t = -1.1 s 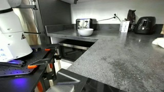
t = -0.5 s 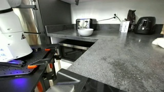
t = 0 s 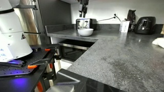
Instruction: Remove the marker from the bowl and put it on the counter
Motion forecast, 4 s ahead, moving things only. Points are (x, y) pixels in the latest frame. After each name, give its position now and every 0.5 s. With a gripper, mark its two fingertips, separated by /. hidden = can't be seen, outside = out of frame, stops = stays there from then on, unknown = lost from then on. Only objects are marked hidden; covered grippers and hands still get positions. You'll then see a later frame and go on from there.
black and white marker: hidden hidden hidden hidden hidden hidden (93, 24) (104, 27) (109, 31)
gripper: (81, 17)/(84, 18) (87, 29)/(89, 28) (87, 31)/(89, 30) (86, 34)/(88, 33) (87, 34)/(88, 34) (87, 30)/(87, 30) (93, 24)/(94, 24) (105, 29)/(106, 29) (111, 33)/(113, 32)

